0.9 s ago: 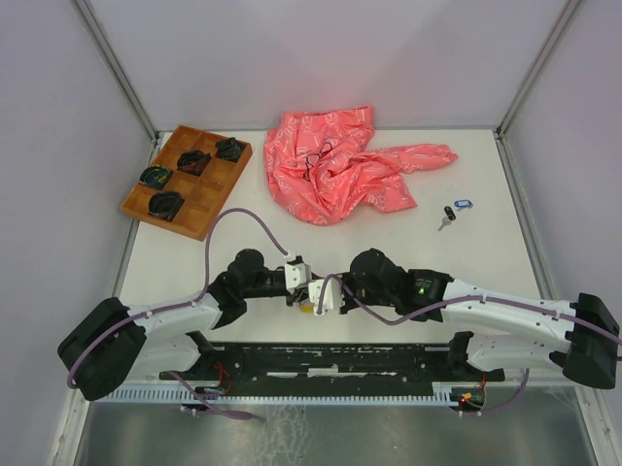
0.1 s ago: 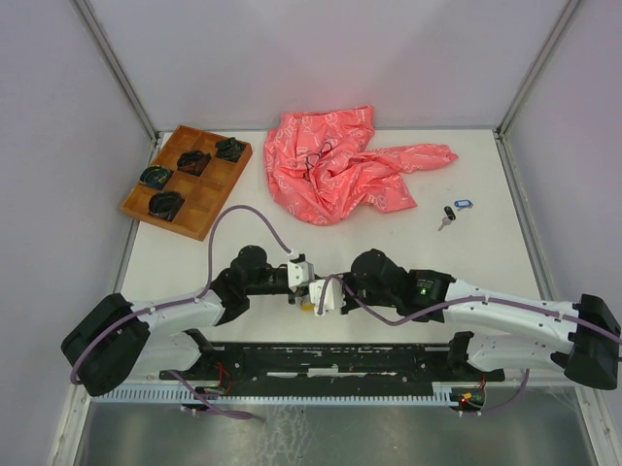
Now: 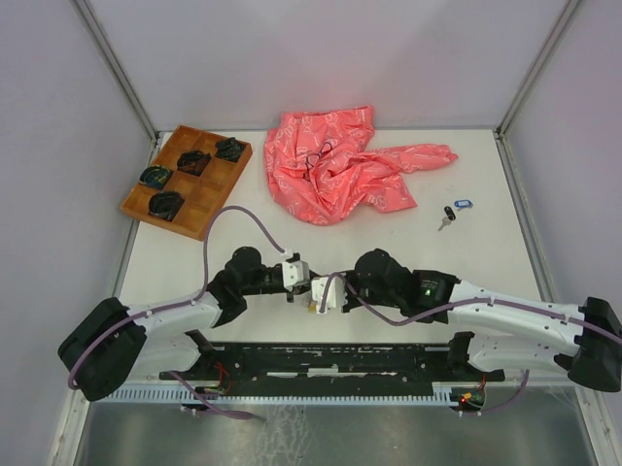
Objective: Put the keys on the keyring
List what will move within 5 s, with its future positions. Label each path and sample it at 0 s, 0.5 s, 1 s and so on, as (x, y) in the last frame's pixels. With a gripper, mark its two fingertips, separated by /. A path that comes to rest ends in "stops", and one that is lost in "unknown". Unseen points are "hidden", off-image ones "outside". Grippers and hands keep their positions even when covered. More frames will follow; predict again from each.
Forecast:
large keyring with yellow grip: (312, 298) hidden (323, 290) (323, 289) (322, 288) (318, 289) (308, 293) (307, 295) hidden hidden hidden
robot's left gripper: (329, 280)/(329, 280) (325, 277)/(325, 277) (323, 274)/(323, 274) (323, 273)/(323, 273) (321, 271)/(321, 271) (319, 269)/(319, 269) (318, 275)/(320, 281) (324, 275)/(326, 285) (328, 280)/(329, 282) (329, 276)/(329, 276) (328, 265)/(328, 265)
robot's right gripper: (337, 280)/(337, 280) (335, 282)/(335, 282) (335, 286)/(336, 275) (326, 283)/(329, 272) (328, 274)/(328, 274) (325, 272)/(325, 272) (330, 278)/(330, 278) (331, 282)/(331, 282) (331, 282)/(331, 282) (336, 275)/(336, 275) (336, 271)/(336, 271)

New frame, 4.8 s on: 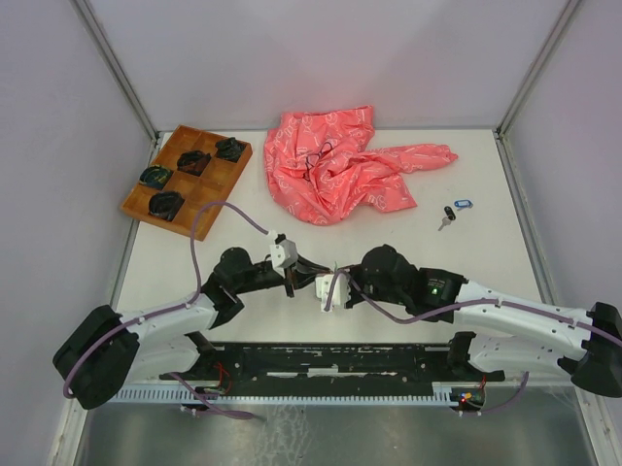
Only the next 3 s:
large keyring with yellow grip: hidden hidden (322, 273) (310, 268) (308, 271) stops
key with green tag: (335, 268) (337, 262) (328, 258) (310, 254) hidden hidden (299, 246)
robot's left gripper: (329, 269)/(329, 269) (328, 262)/(328, 262) (324, 255)/(324, 255) (304, 248)/(304, 248) (302, 241)/(302, 241) (296, 235)/(308, 238) (260, 226)/(291, 230)
robot's right gripper: (337, 273)/(337, 273) (335, 269)/(335, 269) (339, 277)/(339, 267) (342, 274)/(358, 246) (361, 258)/(391, 239) (379, 256)/(412, 243) (394, 245)/(431, 239)

